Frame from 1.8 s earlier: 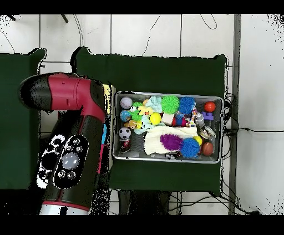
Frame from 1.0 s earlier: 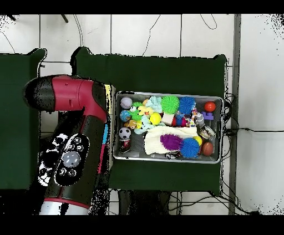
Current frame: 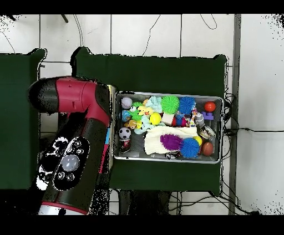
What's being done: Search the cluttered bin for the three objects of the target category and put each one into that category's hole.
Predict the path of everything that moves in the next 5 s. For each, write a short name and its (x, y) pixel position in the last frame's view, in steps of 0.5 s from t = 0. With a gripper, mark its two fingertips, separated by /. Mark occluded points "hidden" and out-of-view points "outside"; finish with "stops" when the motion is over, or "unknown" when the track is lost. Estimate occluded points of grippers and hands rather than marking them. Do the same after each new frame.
gripper: (95, 82)/(95, 82) (100, 87)/(100, 87) (104, 88)/(104, 88) (105, 90)/(105, 90) (103, 91)/(103, 91) (105, 91)/(105, 91) (105, 91)/(105, 91) (105, 95)/(105, 95) (101, 92)/(101, 92) (96, 91)/(96, 91) (92, 83)/(92, 83)

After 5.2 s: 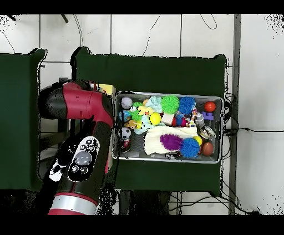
small cartoon figurine: (95, 88) (97, 90) (97, 91) (97, 91) (98, 92) (98, 93) (98, 93) (98, 93) (98, 93) (98, 96) (99, 97)
gripper: (91, 81)/(91, 81) (94, 83)/(94, 83) (96, 85)/(96, 85) (96, 85)/(96, 85) (96, 87)/(96, 87) (96, 89)/(96, 89) (96, 89)/(96, 89) (96, 89)/(96, 89) (97, 89)/(97, 89) (98, 91)/(98, 91) (102, 97)/(102, 97)

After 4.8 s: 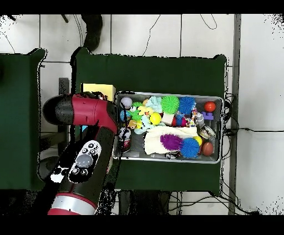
gripper: (101, 96)/(101, 96) (102, 97)/(102, 97) (102, 95)/(102, 95) (103, 91)/(103, 91) (103, 91)/(103, 91) (101, 92)/(101, 92) (96, 95)/(96, 95) (94, 95)/(94, 95) (92, 92)/(92, 92) (97, 98)/(97, 98) (101, 102)/(101, 102)

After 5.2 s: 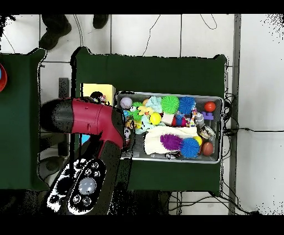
red bowl with blue contents: (0, 78) (1, 81) (1, 81) (1, 81) (1, 75) (4, 19) hidden hidden hidden hidden hidden
gripper: (102, 103)/(102, 103) (105, 101)/(105, 101) (104, 95)/(104, 95) (103, 93)/(103, 93) (102, 93)/(102, 93) (102, 93)/(102, 93) (102, 93)/(102, 93) (102, 93)/(102, 93) (100, 94)/(100, 94) (99, 102)/(99, 102) (100, 101)/(100, 101)

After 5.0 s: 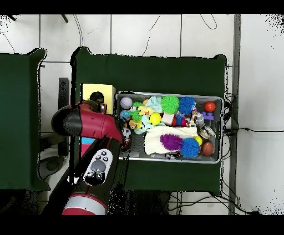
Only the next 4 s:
gripper: (100, 101)/(100, 101) (101, 100)/(101, 100) (100, 91)/(100, 91) (95, 79)/(95, 79) (104, 74)/(104, 74) (127, 72)/(127, 72) (160, 71)/(160, 71) (184, 75)/(184, 75) (187, 83)/(187, 83)

